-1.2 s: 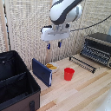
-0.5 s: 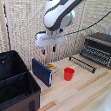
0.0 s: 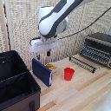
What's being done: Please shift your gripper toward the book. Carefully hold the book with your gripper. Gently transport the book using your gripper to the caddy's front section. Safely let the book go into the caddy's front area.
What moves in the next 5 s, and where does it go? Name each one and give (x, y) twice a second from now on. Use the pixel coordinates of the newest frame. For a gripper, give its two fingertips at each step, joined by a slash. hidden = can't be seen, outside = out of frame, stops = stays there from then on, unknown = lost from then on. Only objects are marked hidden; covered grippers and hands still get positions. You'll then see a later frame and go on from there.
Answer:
dark blue book: (42, 72) (42, 72) (42, 72) (42, 72) (42, 72) (42, 69) (42, 62) (42, 56) (41, 53) (40, 49) (35, 52)
gripper: (49, 55)/(40, 58) (47, 60)/(39, 63) (46, 65)/(38, 68) (45, 68)/(37, 70) (42, 69)/(39, 70) (41, 67)/(39, 67) (42, 58)/(39, 58) (45, 48)/(42, 49) (48, 40)/(45, 40) (46, 39)/(43, 39) (38, 47)/(35, 46)

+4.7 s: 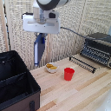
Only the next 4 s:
dark blue book: (40, 48) (33, 54) (29, 57) (27, 56) (25, 56) (19, 62) (11, 76) (10, 79) (11, 79)
gripper: (43, 42)/(40, 42) (36, 49)/(33, 48) (34, 48)/(32, 48) (34, 48)/(31, 47) (33, 46)/(30, 45) (28, 52)/(25, 51) (19, 67)/(15, 65) (15, 71)/(13, 70) (18, 73)/(15, 71)

